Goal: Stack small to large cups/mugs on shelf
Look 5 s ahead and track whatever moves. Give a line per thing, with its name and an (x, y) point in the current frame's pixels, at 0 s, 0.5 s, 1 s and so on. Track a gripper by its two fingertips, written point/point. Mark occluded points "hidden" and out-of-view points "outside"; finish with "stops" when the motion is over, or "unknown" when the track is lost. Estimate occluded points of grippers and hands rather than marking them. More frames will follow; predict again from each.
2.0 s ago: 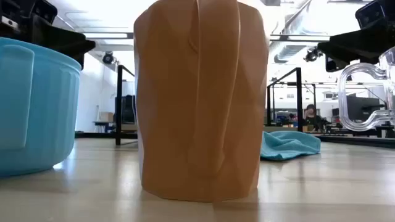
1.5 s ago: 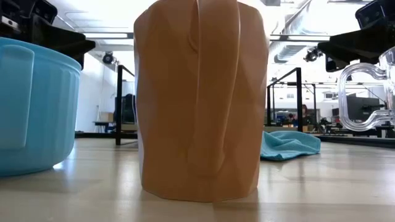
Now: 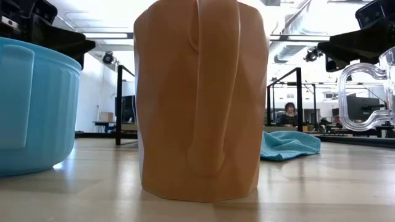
robot's left gripper: (95, 40)/(86, 34) (95, 40)/(86, 34) outside outside outside outside (93, 3)/outside (104, 19)/(97, 5) (103, 17)/(97, 3) (99, 18)/(92, 3) (98, 33)/(92, 18)
robot's right gripper: (328, 42)/(317, 47) (328, 42)/(317, 47) (323, 45)/(314, 50) (313, 34)/(307, 41) (312, 29)/(309, 42) (322, 14)/(317, 28) outside outside outside outside outside

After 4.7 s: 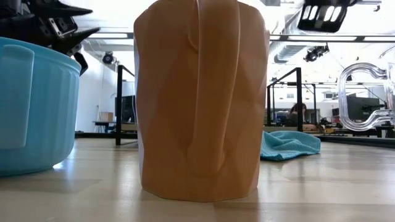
clear glass mug: (379, 91) (379, 91) (379, 91) (379, 91) (379, 91) (380, 92) (387, 98) (390, 102) (380, 107) (356, 103) (327, 83)
robot's left gripper: (99, 24)/(92, 9) (98, 34)/(92, 19) stops
robot's right gripper: outside/(345, 0) outside/(334, 16) (324, 27)/(323, 56) (328, 44)/(327, 69) (344, 40)/(339, 66) (353, 66)/(346, 90) (385, 82)/(374, 101) (383, 96)/(383, 96) (341, 105)/(341, 105) (318, 89)/(318, 89) (295, 47)/(295, 47)

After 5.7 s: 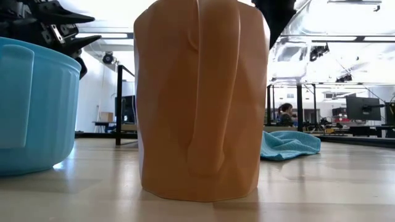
clear glass mug: (286, 54) (262, 65) (251, 81) (247, 88) hidden hidden hidden hidden hidden hidden hidden
robot's left gripper: (101, 32)/(95, 17) (105, 32)/(100, 18) (107, 34)/(103, 20) (109, 36)/(106, 23) stops
robot's right gripper: (266, 50)/(266, 50) (250, 58)/(250, 58) (249, 66)/(249, 66) (254, 85)/(254, 85) (247, 85)/(246, 85) (243, 87)/(243, 87) (244, 95)/(244, 95) (248, 98)/(248, 98) (246, 99)/(244, 99) (248, 102)/(246, 101) (246, 103)/(244, 102)

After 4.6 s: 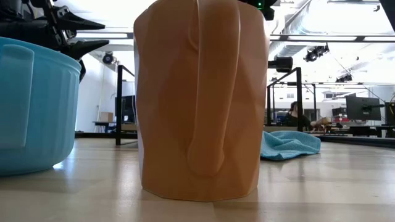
robot's left gripper: (109, 37)/(106, 24) (109, 37)/(106, 24) (109, 37)/(106, 25) (109, 37)/(106, 25) (109, 38)/(106, 25) (108, 38)/(105, 25) (95, 21)/(86, 6) outside outside outside outside
robot's right gripper: (247, 102)/(245, 102) (246, 102)/(244, 102) (249, 104)/(244, 104) (246, 98)/(238, 97) (199, 34)/(197, 36) outside/(184, 1) outside outside outside outside outside

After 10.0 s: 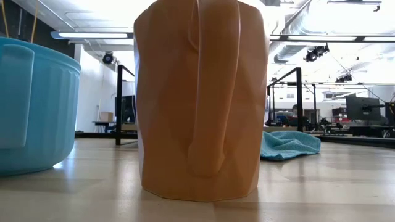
robot's left gripper: outside outside outside outside outside (65, 10)/outside (57, 47)/outside (48, 44)/outside (41, 44)/outside (51, 50)/outside (34, 45)/outside

